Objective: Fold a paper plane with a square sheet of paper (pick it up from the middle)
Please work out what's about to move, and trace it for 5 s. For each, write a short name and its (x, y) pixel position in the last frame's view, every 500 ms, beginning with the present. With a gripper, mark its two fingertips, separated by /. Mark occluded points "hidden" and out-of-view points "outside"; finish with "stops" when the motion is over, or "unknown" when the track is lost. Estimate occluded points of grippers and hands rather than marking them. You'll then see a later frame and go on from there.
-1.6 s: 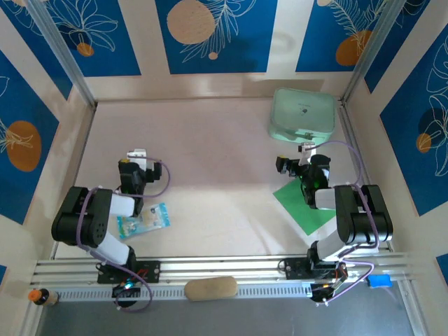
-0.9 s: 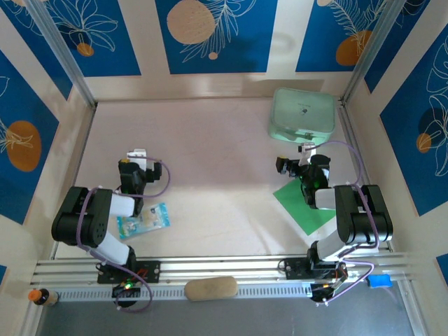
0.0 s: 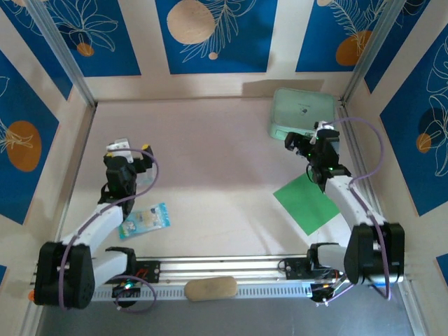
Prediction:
green square paper sheet: (309, 200) (296, 197) (283, 195) (270, 192) (235, 195) (230, 196) (226, 199) (221, 203) stops
robot's left gripper: (117, 152)/(143, 147) (150, 172)/(166, 163) (156, 176)/(171, 168) (155, 175)/(171, 167) (155, 176)/(171, 169) (171, 179)/(186, 172) (184, 180)/(199, 176) (192, 191)/(208, 188) (208, 200)/(228, 200) (208, 202)/(230, 205) (211, 201)/(234, 204)
robot's right gripper: (293, 137)/(316, 144) (290, 169)/(304, 184) (285, 183)/(299, 198) (245, 184)/(261, 193) (223, 182)/(240, 187) (238, 187)/(253, 194) (227, 189)/(242, 197) (236, 184)/(249, 195) (252, 185)/(266, 194) (250, 191)/(265, 201) (250, 195)/(265, 205)

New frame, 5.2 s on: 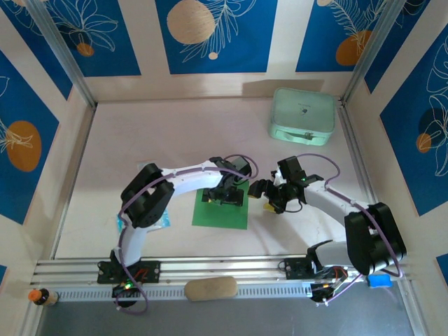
green square paper sheet: (221, 204) (221, 204) (221, 204) (221, 204) (222, 201) (226, 197) (229, 193) (246, 186) (246, 193) (242, 199) (240, 199)
robot's left gripper: (211, 201)/(234, 204) (210, 195)/(233, 197) (210, 199)/(233, 200) (210, 199)/(232, 202) (210, 199)/(232, 202) (215, 199)/(227, 201) (222, 189)/(229, 188) (244, 178)/(248, 175) (241, 190)/(245, 187) (234, 197)/(241, 192) (222, 197)/(233, 194)
robot's right gripper: (250, 196)/(265, 206) (250, 193)/(265, 204) (250, 194)/(265, 204) (250, 194)/(265, 204) (254, 189)/(269, 199) (269, 177)/(281, 186) (271, 178)/(283, 189) (267, 181)/(278, 192) (265, 181)/(275, 191) (263, 181)/(272, 191) (261, 183)/(270, 193)

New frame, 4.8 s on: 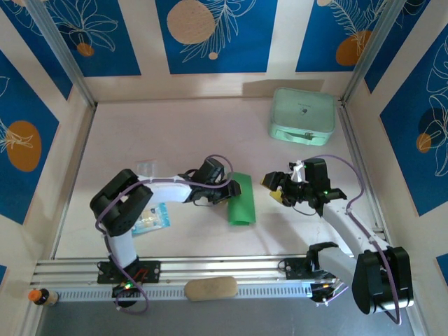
robot's left gripper: (228, 197)/(238, 193) (219, 198)/(229, 196) (220, 198)/(232, 195) (219, 198)/(232, 196) (219, 198)/(233, 196) (219, 198)/(233, 196) (219, 198)/(234, 196) (221, 200)/(233, 197) stops
robot's right gripper: (262, 183)/(271, 193) (258, 185)/(268, 195) (256, 187)/(265, 196) (253, 191)/(262, 200) (253, 194)/(260, 201) (247, 204)/(248, 205) (244, 204)/(244, 204) (243, 203)/(243, 203) (245, 202)/(245, 202) (266, 185)/(267, 186) (266, 188)/(267, 189)

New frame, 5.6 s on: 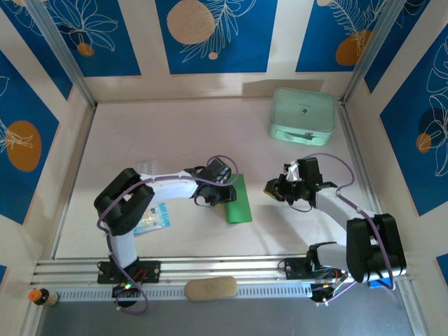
robot's right gripper: (264, 190)/(265, 191) (263, 191)/(264, 192) (263, 191)/(264, 192) (262, 192)/(263, 193) (262, 192)/(263, 194) (261, 193)/(262, 194) (260, 194)/(261, 195) (260, 195)/(261, 196) (255, 197)/(256, 198) (249, 198)/(249, 198) (254, 194)/(254, 195)

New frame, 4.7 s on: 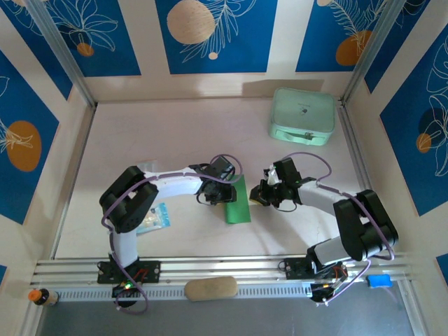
robot's left gripper: (222, 201)/(231, 200) (223, 201)/(231, 200) (223, 201)/(231, 200) (223, 201)/(231, 200) (222, 201)/(232, 200) (212, 190)/(223, 188) (232, 187)/(232, 187) (228, 194)/(228, 194) (225, 196)/(225, 196) (223, 188)/(223, 188) (221, 188)/(221, 188)
robot's right gripper: (250, 198)/(251, 198) (253, 194)/(254, 195) (243, 198)/(243, 198) (241, 200)/(241, 200) (241, 200)/(241, 200) stops

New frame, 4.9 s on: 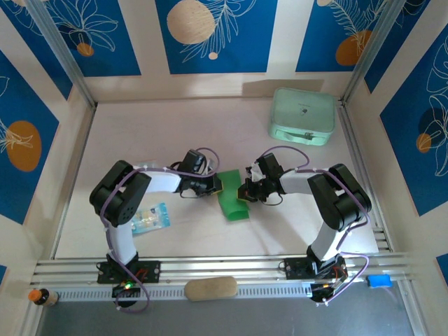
robot's left gripper: (221, 189)/(221, 189) (223, 185)/(223, 185) (222, 184)/(222, 184) (221, 181)/(222, 181) (218, 177)/(218, 177) (214, 172)/(214, 172) (209, 167)/(210, 167) (230, 189)/(230, 189) (226, 202)/(226, 202) (227, 199)/(227, 199) (226, 208)/(227, 208)

